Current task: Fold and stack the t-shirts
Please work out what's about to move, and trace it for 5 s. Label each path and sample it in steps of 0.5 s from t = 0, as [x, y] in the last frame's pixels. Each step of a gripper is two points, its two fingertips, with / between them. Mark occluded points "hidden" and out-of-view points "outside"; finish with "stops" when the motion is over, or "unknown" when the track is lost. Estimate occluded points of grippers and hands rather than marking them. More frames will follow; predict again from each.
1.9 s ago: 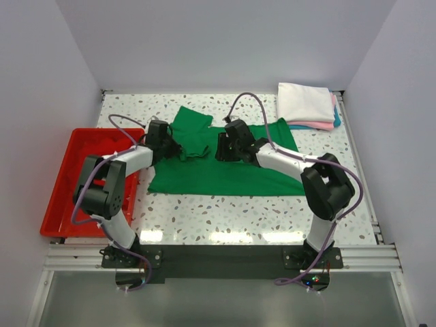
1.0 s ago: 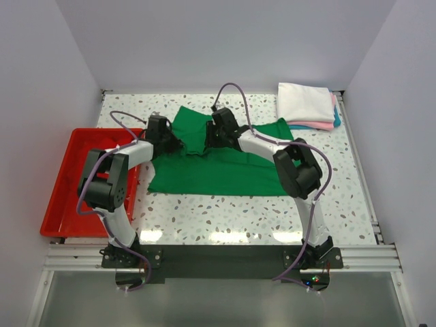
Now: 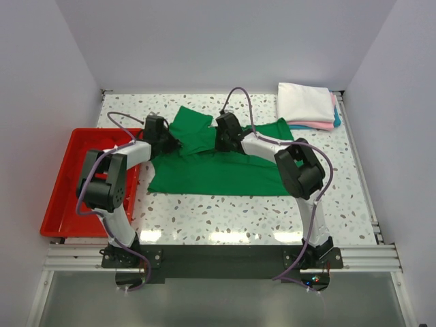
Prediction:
robot's left gripper: [180, 143]/[180, 143] [178, 145]/[178, 145] [180, 142]/[181, 140] [174, 140]/[179, 136] [179, 157]/[179, 157] [188, 149]/[189, 149] [186, 137]/[193, 132] [162, 175]/[172, 168] [156, 195]/[167, 187] [158, 191]/[164, 186] [156, 185]/[156, 185]
robot's right gripper: [217, 147]/[217, 147] [218, 142]/[218, 142] [219, 141]/[222, 142] [223, 141]/[233, 142] [226, 142]/[235, 143] [229, 142]/[238, 142] [240, 142]/[251, 143] [278, 176]/[296, 182] [289, 189]/[305, 198] [292, 186]/[301, 192] [301, 192]/[301, 192]

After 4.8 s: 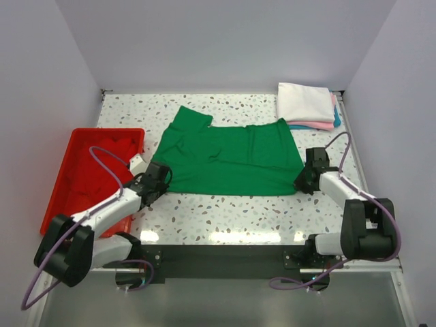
green t-shirt: [226, 161] [226, 166] [226, 171] [225, 175] [225, 175] [225, 175] [225, 175] [225, 175] [226, 172] stops
robot's left gripper: [159, 187]/[159, 187] [152, 191]/[152, 191] [151, 161]/[164, 153] [174, 117]/[185, 115] [176, 119]/[186, 119] [182, 118]/[184, 118] [183, 118]/[184, 118] [183, 118]/[184, 118] [181, 113]/[181, 113] [179, 103]/[179, 103] [171, 117]/[172, 117]
robot's right gripper: [297, 188]/[297, 188] [300, 197]/[301, 198] [296, 167]/[308, 175] [289, 135]/[296, 139] [283, 128]/[290, 130] [285, 132]/[292, 133] [280, 134]/[288, 136] [283, 138]/[288, 139] [288, 136]/[288, 136] [292, 133]/[292, 133] [294, 145]/[294, 145]

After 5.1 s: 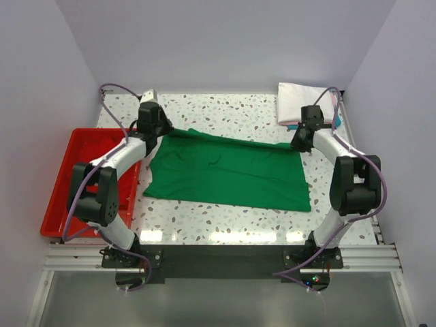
green t-shirt: [228, 171] [228, 175] [228, 177] [228, 177] [228, 177] [228, 177] [228, 177] [228, 177] [229, 179] stops
robot's left gripper: [170, 124]/[170, 123] [164, 146]/[164, 146] [160, 152]/[160, 152] [160, 156]/[161, 156] [160, 154]/[161, 153] [161, 154]/[161, 154] [161, 153]/[162, 153] [160, 150]/[161, 150] [157, 151]/[158, 151] [155, 176]/[164, 171] [159, 172]/[164, 169]
robot's right gripper: [295, 149]/[295, 149] [298, 167]/[298, 167] [300, 169]/[300, 169] [290, 166]/[297, 169] [289, 160]/[295, 164] [289, 159]/[295, 163] [292, 161]/[292, 161] [297, 157]/[297, 157] [301, 166]/[301, 166] [297, 173]/[303, 177] [281, 162]/[291, 166]

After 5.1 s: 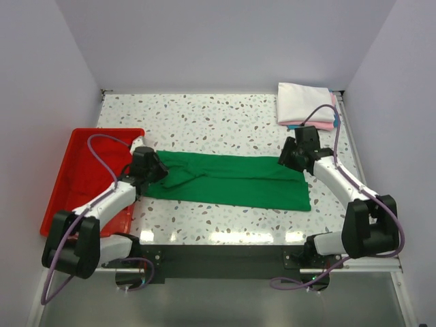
robot's left gripper: [164, 170]/[167, 169] [181, 182]/[183, 181] [171, 168]/[175, 166] [172, 178]/[174, 177] [185, 175]/[187, 175] [180, 174]/[187, 172] [180, 167]/[187, 165] [187, 166]/[189, 165] [190, 170]/[191, 170] [193, 184]/[195, 184] [191, 176]/[195, 175]

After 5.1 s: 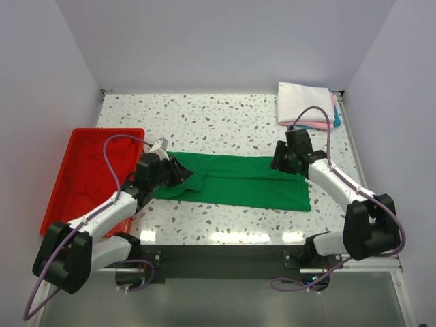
green t-shirt: [232, 181] [229, 178] [227, 171] [223, 166] [223, 165] [223, 165] [223, 165] [223, 165] [222, 165] [219, 167] [220, 170]
robot's left gripper: [189, 174]/[192, 173] [177, 169]/[179, 168] [186, 133]/[195, 129] [213, 111]/[227, 109] [198, 106]/[210, 102] [194, 193]/[207, 190] [197, 220]/[208, 220] [206, 228]/[214, 227] [211, 229]/[213, 229] [203, 231]/[203, 231] [194, 229]/[194, 229]
robot's right gripper: [272, 166]/[281, 168] [271, 170]/[281, 172] [252, 197]/[261, 200] [205, 190]/[216, 191] [240, 175]/[253, 176] [256, 196]/[270, 197] [260, 213]/[272, 214] [259, 210]/[270, 211] [262, 209]/[269, 210] [256, 217]/[256, 217] [252, 222]/[252, 222]

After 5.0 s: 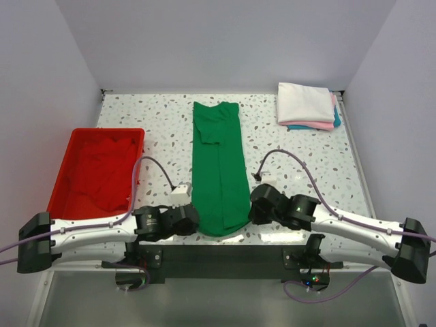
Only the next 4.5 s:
green t-shirt: [220, 170] [218, 151] [218, 148] [217, 146] [218, 145] [220, 148] [219, 150] stops
robot's left gripper: [196, 224]/[196, 224] [194, 174]/[194, 174] [192, 149]/[192, 148] [185, 139]/[194, 135] [211, 163]/[212, 163] [211, 175]/[211, 174] [209, 177]/[209, 177] [197, 173]/[206, 171] [185, 198]/[197, 192] [193, 191]/[199, 187]
robot's right gripper: [250, 216]/[250, 216] [242, 175]/[242, 175] [240, 151]/[240, 151] [238, 142]/[250, 143] [233, 152]/[238, 152] [238, 156]/[248, 157] [245, 186]/[250, 186] [251, 191]/[256, 192] [244, 192]/[254, 194] [240, 188]/[247, 191]

